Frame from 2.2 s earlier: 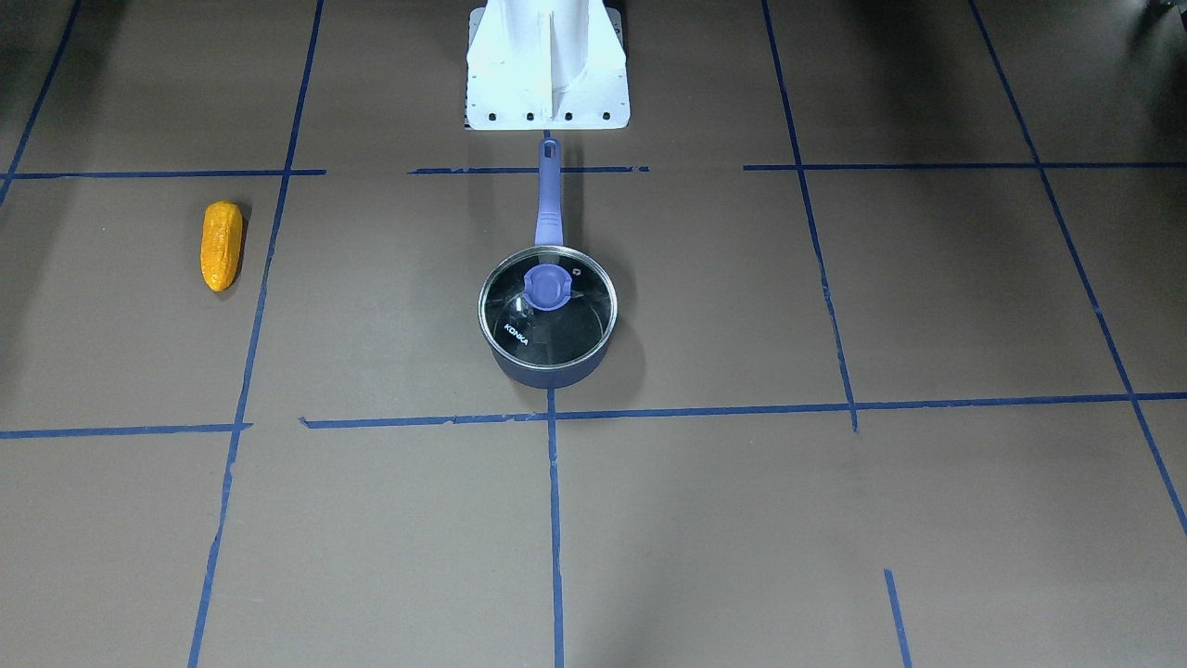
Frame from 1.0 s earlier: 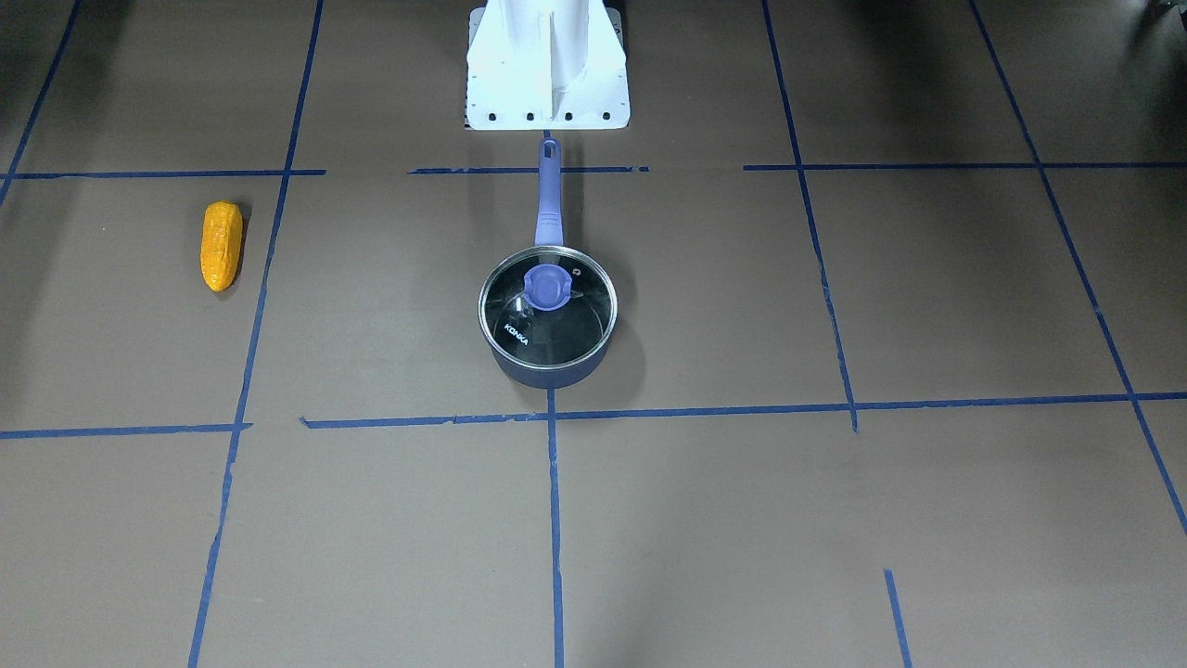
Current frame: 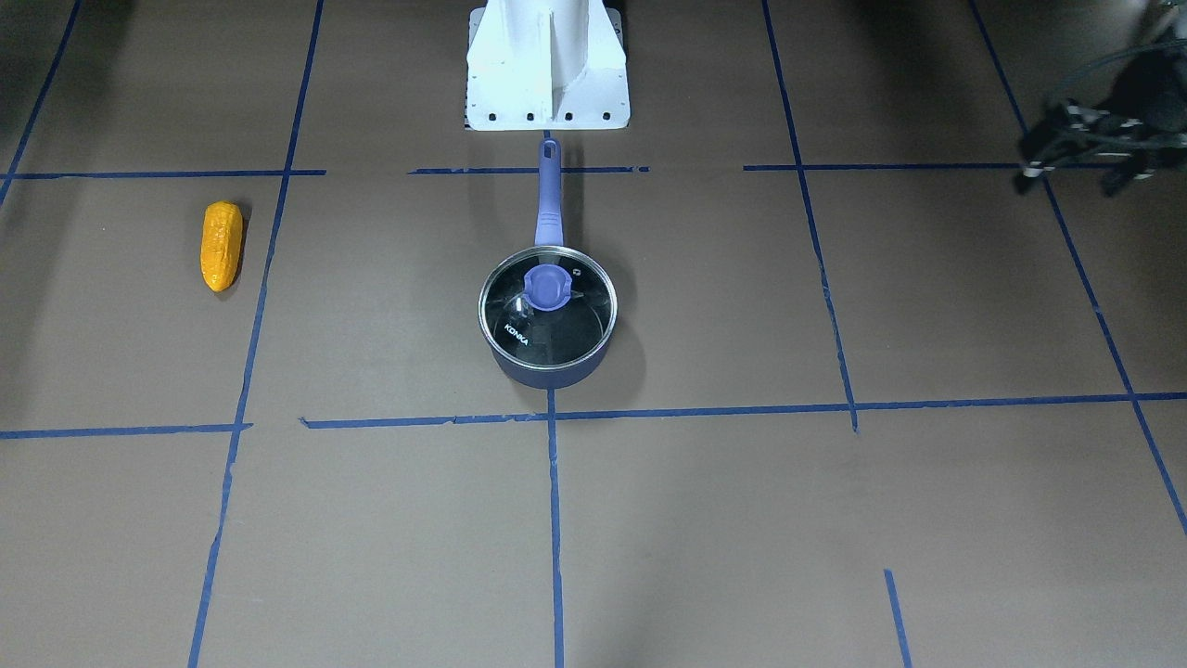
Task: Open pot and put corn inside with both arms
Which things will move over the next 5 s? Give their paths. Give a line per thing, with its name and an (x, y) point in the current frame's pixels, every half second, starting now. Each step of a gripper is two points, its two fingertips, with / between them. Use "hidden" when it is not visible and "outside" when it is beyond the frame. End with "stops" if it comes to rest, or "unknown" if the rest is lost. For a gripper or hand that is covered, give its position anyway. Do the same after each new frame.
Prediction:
glass lid with blue knob: (547, 306) (547, 306) (547, 306) (547, 306) (547, 306) (547, 306) (546, 307) (546, 307) (551, 299) (568, 290) (657, 279)
robot's left gripper: (1102, 192)/(1022, 191) (865, 184)/(788, 187) (746, 204)/(666, 209) (640, 234)/(562, 240) (601, 268)/(526, 273) (583, 288)/(510, 294) (579, 290)/(511, 295) (566, 297)/(519, 301) (569, 281)/(523, 285) (598, 268)/(550, 273) (680, 260)/(633, 265)

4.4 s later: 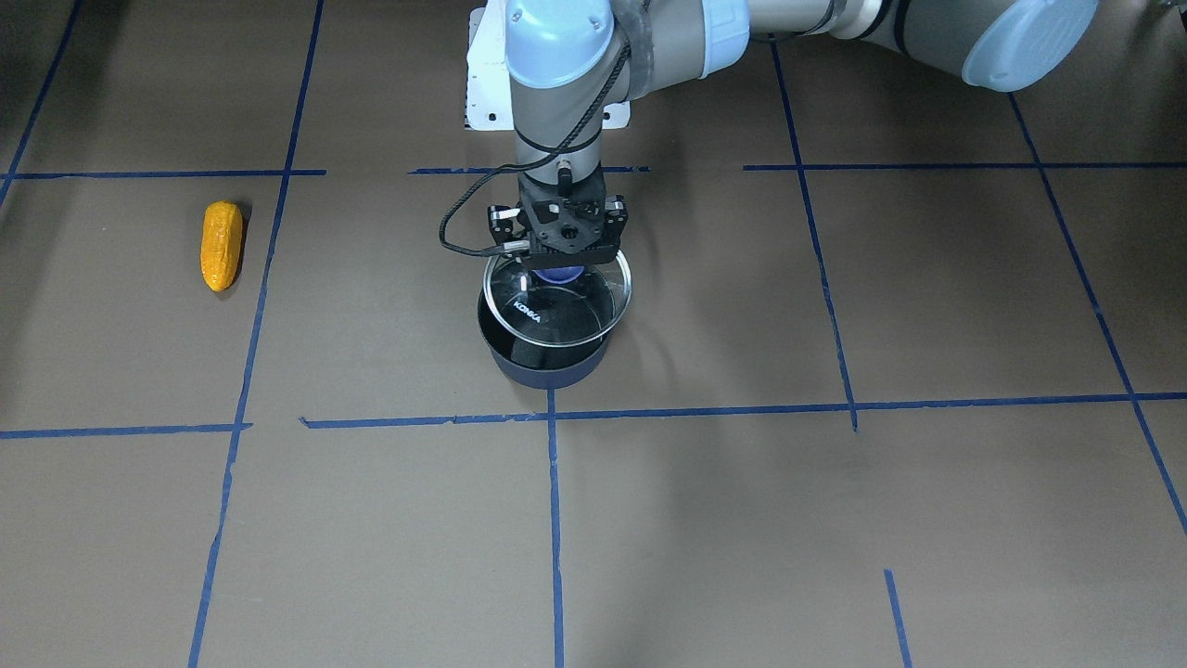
glass lid with blue knob: (556, 291) (646, 281) (690, 287) (705, 303) (718, 317) stops
robot's left gripper: (590, 269)/(542, 273) (670, 261)/(623, 266) (735, 261)/(689, 265) (740, 291)/(698, 295) (739, 306)/(699, 310) (740, 302)/(700, 306) (749, 291)/(691, 298) (772, 258)/(708, 269) (796, 248)/(729, 260) (811, 248)/(745, 260) (814, 248)/(747, 261)
robot's right gripper: outside outside outside outside (2, 273)/outside (14, 274)/outside (51, 278)/outside (160, 286)/(97, 286) (225, 268)/(164, 269) (250, 249)/(190, 252) (250, 245)/(196, 247)

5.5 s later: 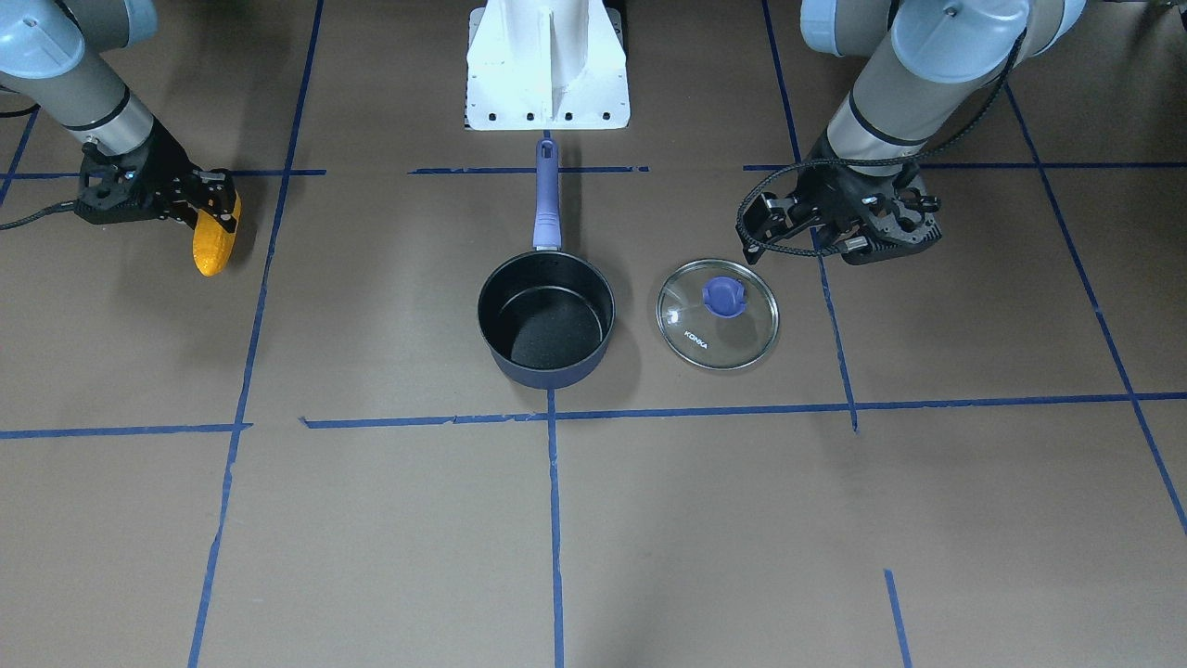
yellow corn cob: (215, 232) (242, 243) (290, 256) (381, 274) (473, 292) (538, 309) (541, 323) (543, 338) stops
robot's left gripper: (815, 248)/(749, 261) (849, 255)/(782, 269) (970, 280)/(896, 284) (1098, 294)/(1017, 290) outside/(1109, 288) outside/(1170, 282) outside outside outside outside outside
robot's right gripper: (236, 230)/(210, 232) (267, 243)/(241, 246) (375, 247)/(346, 249) (488, 268)/(458, 268) (551, 296)/(521, 295) (568, 298)/(520, 297) (575, 294)/(501, 291) (453, 308)/(374, 305) (286, 335)/(199, 339) (85, 338)/outside outside

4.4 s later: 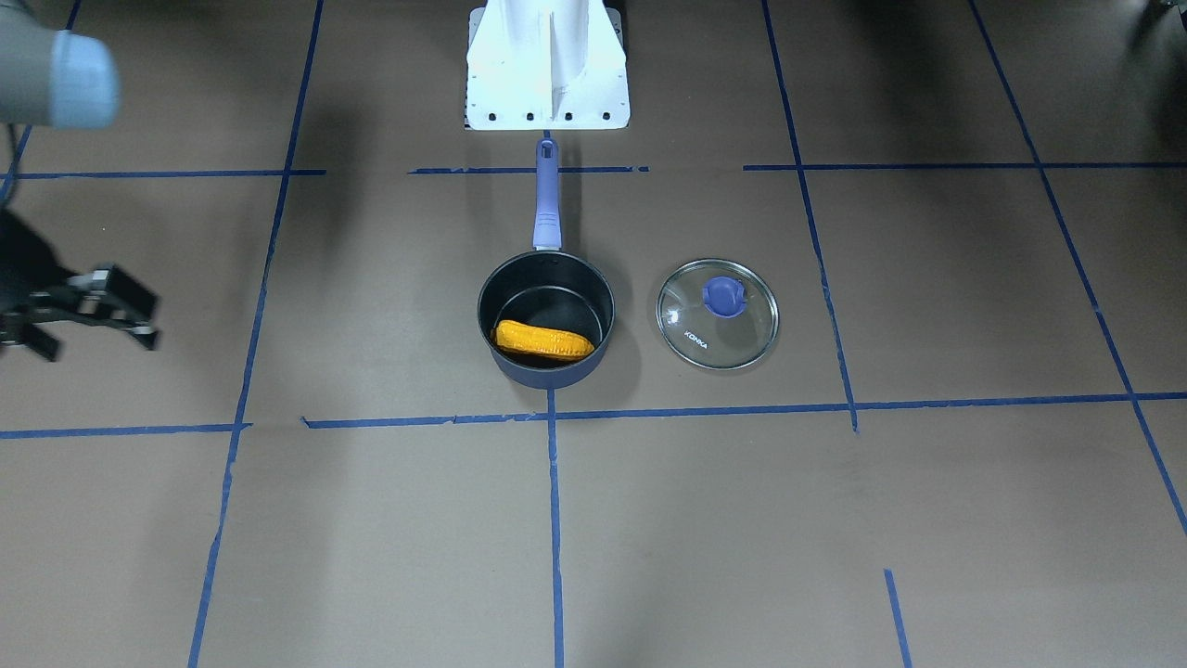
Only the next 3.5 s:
robot's right gripper: (110, 342)/(18, 352) outside outside outside outside stops

